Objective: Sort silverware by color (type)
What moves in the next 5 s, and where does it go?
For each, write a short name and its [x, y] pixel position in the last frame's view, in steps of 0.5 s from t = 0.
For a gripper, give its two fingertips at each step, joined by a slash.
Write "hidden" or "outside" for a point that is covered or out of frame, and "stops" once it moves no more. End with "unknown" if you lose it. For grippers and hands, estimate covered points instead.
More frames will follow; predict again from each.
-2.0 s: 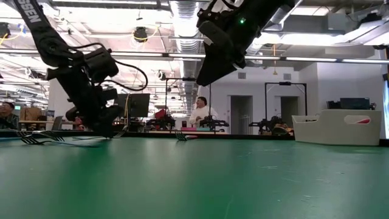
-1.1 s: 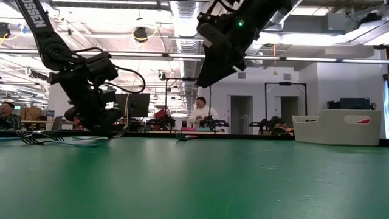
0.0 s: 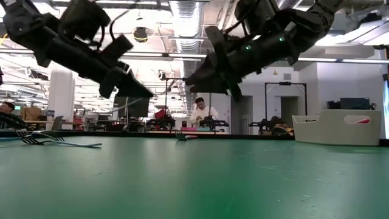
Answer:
blue-handled fork: [142, 99] [151, 76] [156, 66] [163, 67] [247, 64] [363, 34] hidden hidden hidden hidden hidden
robot's left gripper: [152, 97]/[152, 97] [160, 70]/[160, 70] [168, 56]/[168, 56] [169, 58]/[169, 58] [164, 75]/[163, 75] [155, 92]/[155, 92] [152, 88]/[151, 87] [146, 88]/[146, 86] [77, 107]/[72, 104] [52, 142]/[45, 145] [51, 147]/[50, 148]
robot's right gripper: [186, 82]/[191, 89] [178, 53]/[185, 67] [175, 39]/[181, 52] [182, 55]/[182, 55] [224, 60]/[224, 61] [364, 34]/[364, 35] outside outside [305, 40]/[300, 51] [290, 89]/[288, 91] [262, 72]/[264, 74]

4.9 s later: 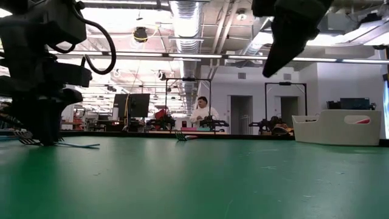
blue-handled fork: [60, 144] [98, 118] [152, 69] [159, 59] [169, 63] [219, 54] [269, 45] [321, 34] [377, 11] hidden hidden
blue-handled fork: [27, 137] [32, 135] [52, 134] [97, 144] stops
blue-handled fork: [12, 134] [9, 139] [9, 146] stops
robot's left gripper: [52, 147]/[49, 148] [107, 119]/[107, 119] [149, 73]/[150, 73] [161, 58]/[161, 58] [171, 60]/[171, 60] [174, 59]/[174, 59] [162, 88]/[159, 87] [138, 121]/[135, 119] [134, 125]/[132, 124] stops
robot's right gripper: [265, 76]/[267, 77] [229, 76]/[234, 80] [187, 57]/[193, 67] [173, 40]/[180, 52] [171, 38]/[177, 48] [175, 50]/[175, 50] [234, 45]/[234, 46] [305, 30]/[305, 31] outside outside outside

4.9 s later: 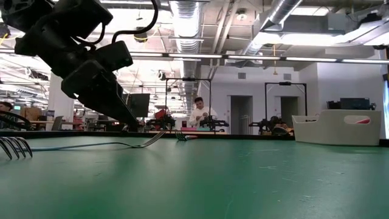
blue-handled fork: [97, 144] [98, 144] [99, 143] [100, 143] [146, 82] [156, 57] [173, 46] [177, 47] [182, 42] [199, 49] [328, 34]
robot's left gripper: [136, 123]/[134, 124] [122, 135]/[121, 135] [111, 146]/[108, 145] [116, 149]/[116, 149] [159, 77]/[159, 77] [169, 49]/[169, 49] [181, 37]/[181, 37] [183, 40]/[183, 40] [190, 33]/[190, 33] [192, 32]/[194, 31] [186, 56]/[189, 56]
robot's right gripper: outside [377, 20]/[374, 27] [297, 4]/[294, 9] [263, 31]/[265, 34] [230, 28]/[238, 40] [199, 17]/[209, 29] [194, 11]/[203, 24] [195, 13]/[204, 25] [195, 16]/[203, 24] [202, 25]/[203, 25] [286, 22]/[286, 22]

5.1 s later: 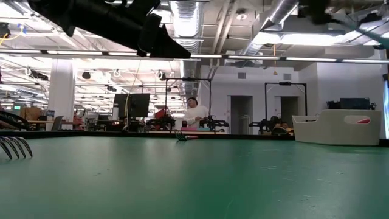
blue-handled fork: [9, 146] [9, 146] [9, 146] [9, 146] [9, 146] [9, 146] [27, 137] [112, 95] [132, 71] [152, 48] [219, 41]
robot's left gripper: [186, 56]/[189, 56] [182, 66]/[185, 67] [180, 70]/[182, 71] [137, 69]/[136, 66] [59, 109]/[38, 107] outside [40, 142]/[38, 142] [127, 93]/[126, 93] [162, 50]/[162, 50] [171, 35]/[171, 35] [173, 34]/[173, 34]
robot's right gripper: [318, 22]/[318, 23] outside outside outside [279, 45]/[273, 54] [267, 37]/[262, 47] [253, 33]/[251, 43] [213, 27]/[220, 40] [191, 18]/[200, 36] [177, 4]/[185, 24] [182, 18]/[182, 18]

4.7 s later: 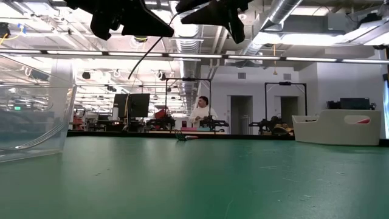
blue-handled fork: [160, 38] [257, 43] [354, 48] hidden hidden hidden hidden hidden hidden hidden hidden
clear plastic bin: [32, 112] [32, 112] [32, 112] [10, 119] [4, 119] [5, 116] [5, 114] hidden hidden hidden hidden
robot's left gripper: [172, 33]/[172, 33] [176, 34]/[176, 34] [173, 50]/[167, 48] [89, 129]/[82, 131] [74, 127]/[73, 127] [87, 100]/[86, 100] [30, 69]/[28, 69] outside [73, 104]/[72, 104] [180, 82]/[181, 82] [190, 111]/[195, 111]
robot's right gripper: [178, 8]/[183, 21] [208, 31]/[208, 32] outside outside outside outside outside [275, 54]/[275, 59] [220, 77]/[222, 79] [213, 93]/[216, 94] [226, 77]/[229, 79]

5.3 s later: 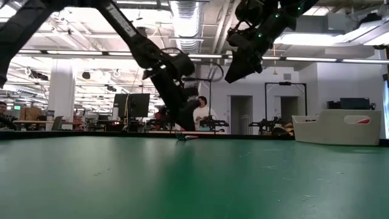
red-handled fork: [186, 136] [191, 137] [187, 127] [195, 112] [201, 109] [216, 103] [264, 90] [319, 94] [339, 114] [344, 129] [344, 129]
robot's left gripper: [188, 130]/[192, 131] [189, 141]/[190, 141] [190, 127]/[190, 127] [191, 114]/[191, 113] [199, 110]/[199, 110] [208, 104]/[208, 104] [205, 86]/[205, 84] [182, 67]/[181, 64] [163, 39]/[163, 35] [141, 15]/[139, 10] [110, 5]/outside
robot's right gripper: [225, 79]/[228, 82] [224, 78]/[227, 81] [221, 84]/[223, 87] [212, 85]/[214, 82] [217, 113]/[217, 105] [221, 113]/[221, 111] [264, 98]/[265, 98] [323, 98]/[325, 97] [333, 111]/[337, 109] [286, 81]/[293, 82] [271, 1]/[270, 3]

